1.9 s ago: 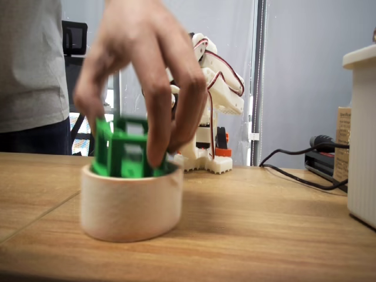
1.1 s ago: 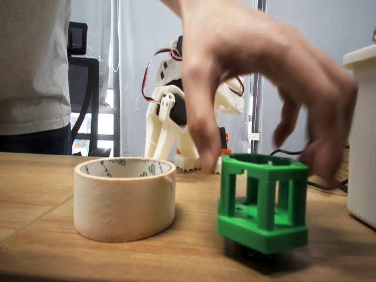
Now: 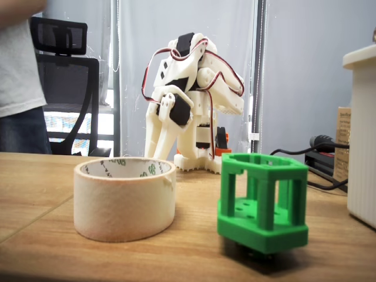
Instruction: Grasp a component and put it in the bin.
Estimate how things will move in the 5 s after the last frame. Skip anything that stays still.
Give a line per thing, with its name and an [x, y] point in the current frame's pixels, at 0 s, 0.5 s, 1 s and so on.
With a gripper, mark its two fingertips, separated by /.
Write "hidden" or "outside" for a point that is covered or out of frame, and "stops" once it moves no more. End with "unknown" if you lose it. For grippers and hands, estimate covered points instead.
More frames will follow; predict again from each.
white robot gripper: [147, 166]/[154, 167] [147, 166]/[154, 167] [147, 166]/[154, 167] [146, 146]/[153, 147] [144, 95]/[149, 96] [142, 45]/[146, 45] [150, 31]/[157, 31] [174, 73]/[191, 73] [198, 115]/[224, 114] [214, 146]/[248, 143] [215, 164]/[251, 164]

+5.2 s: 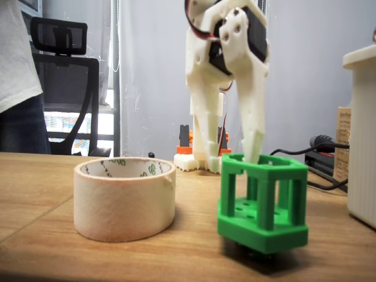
green hexagonal plastic component: [263, 206] [262, 206] [261, 204] [252, 191] [238, 142] [225, 94] [162, 83] [148, 122] [132, 118] [125, 123] [125, 137]
white robot gripper: [214, 173]/[251, 175] [216, 189]/[248, 196] [217, 190]/[237, 194] [218, 177]/[232, 181] [215, 115]/[228, 119] [213, 52]/[224, 57] [162, 51]/[166, 56] [152, 94]/[154, 99] [135, 91]/[136, 96] [126, 94]/[127, 100] [126, 112]/[128, 118]

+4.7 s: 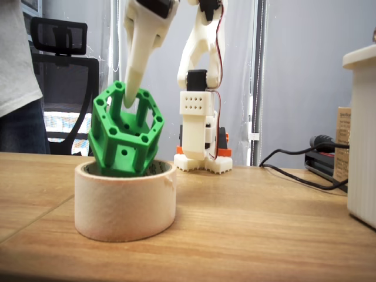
green hexagonal plastic component: [126, 132] [125, 141] [125, 142] [126, 148] [127, 159] [128, 165] stops
white robot gripper: [127, 102]/[128, 107] [126, 119]/[128, 126] [125, 123]/[127, 129] [127, 127]/[130, 126] [126, 106]/[129, 103] [136, 66]/[139, 63] [196, 47]/[223, 19] [200, 62]/[212, 57] [148, 60]/[152, 61] [120, 109]/[123, 111] [116, 131]/[119, 133]

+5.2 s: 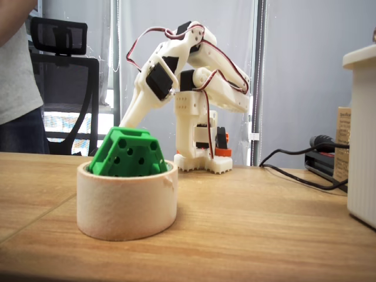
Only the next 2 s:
white robot gripper: [116, 136]/[119, 137] [118, 139]/[122, 142] [131, 149]/[135, 151] [145, 159]/[152, 161] [147, 163]/[154, 166]

